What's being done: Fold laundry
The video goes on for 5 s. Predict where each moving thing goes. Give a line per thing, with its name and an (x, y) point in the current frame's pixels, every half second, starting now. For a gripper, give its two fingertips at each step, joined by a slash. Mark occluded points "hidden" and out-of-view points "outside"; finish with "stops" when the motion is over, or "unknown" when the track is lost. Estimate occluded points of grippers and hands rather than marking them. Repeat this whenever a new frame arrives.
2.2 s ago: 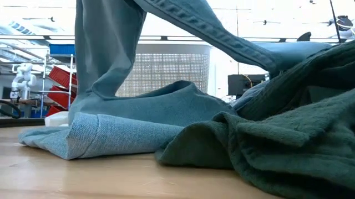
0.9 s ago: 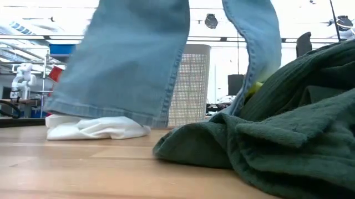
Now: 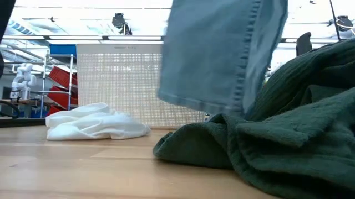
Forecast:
light blue jeans: (225, 55) (252, 64) (291, 75) (297, 80) (297, 86) (275, 82) (254, 78) (233, 75) (225, 78) (217, 82) (206, 81)
white cloth: (97, 123) (97, 123) (97, 123) (97, 123) (97, 123) (88, 123) (79, 123) (69, 122) (68, 122) (67, 122) (61, 122)
robot's left gripper: outside outside outside (243, 4)/outside outside outside outside outside outside outside outside

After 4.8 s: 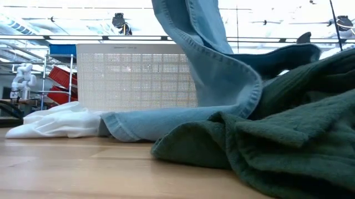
light blue jeans: (210, 82) (200, 79) (188, 76) (135, 63) (76, 54) (80, 61) (92, 62) (95, 64) (125, 66) (144, 78) (158, 88)
white cloth: (64, 122) (58, 122) (55, 122) (45, 120) (36, 119) (33, 119) (33, 119) (31, 119) hidden hidden hidden

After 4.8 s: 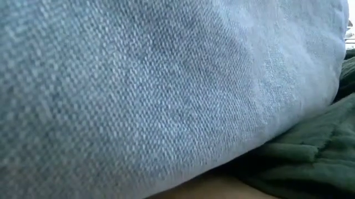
light blue jeans: (155, 86) (161, 91) (167, 96) (171, 99) (158, 98) (125, 91) (123, 91) (122, 91) (129, 91) (143, 88) (148, 88)
robot's left gripper: outside outside outside outside outside outside outside outside outside (199, 31)/(199, 30) outside

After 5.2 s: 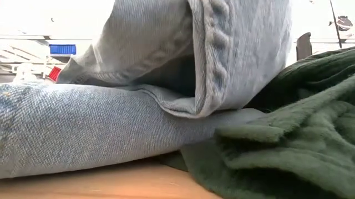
light blue jeans: (150, 88) (177, 99) (172, 97) (176, 99) stops
robot's right gripper: outside (142, 29)/(144, 31) (121, 104)/(125, 105) (127, 16)/(135, 33) outside outside outside outside outside outside/(248, 2) outside

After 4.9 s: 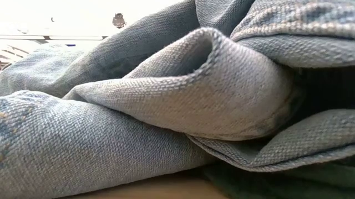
light blue jeans: (177, 99) (177, 99) (177, 99) (177, 99) (177, 99) (177, 98) (177, 96) (175, 97) (175, 97) (164, 91) (158, 95)
robot's left gripper: outside outside outside (173, 33)/(157, 13) (158, 74)/(144, 59) (160, 117)/(145, 111) (155, 149)/(137, 147) (155, 147)/(143, 148) (144, 130)/(144, 130) (145, 52)/(144, 52) (137, 12)/(137, 12)
robot's right gripper: outside/(249, 2) outside outside outside outside outside outside/(275, 3) stops

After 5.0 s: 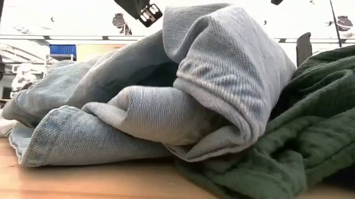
light blue jeans: (158, 95) (158, 95) (156, 93) (150, 91) (136, 89) (135, 91) (141, 91) (148, 88) (151, 66) (164, 41) (170, 33)
dark green shirt: (291, 132) (291, 132) (289, 132) (287, 132) (282, 135) (281, 134) (290, 129) (297, 122) (295, 114) (286, 117) (280, 124)
robot's left gripper: (137, 12)/(137, 12) (156, 38)/(146, 32) (174, 79)/(155, 75) (173, 139)/(147, 142) (146, 150)/(117, 142) (144, 150)/(136, 149) (146, 113)/(144, 112) (142, 40)/(140, 39) (141, 7)/(140, 4) outside outside
robot's right gripper: outside/(276, 3) outside/(276, 3) outside/(276, 3) outside/(275, 2) outside outside outside outside/(274, 0) outside outside outside

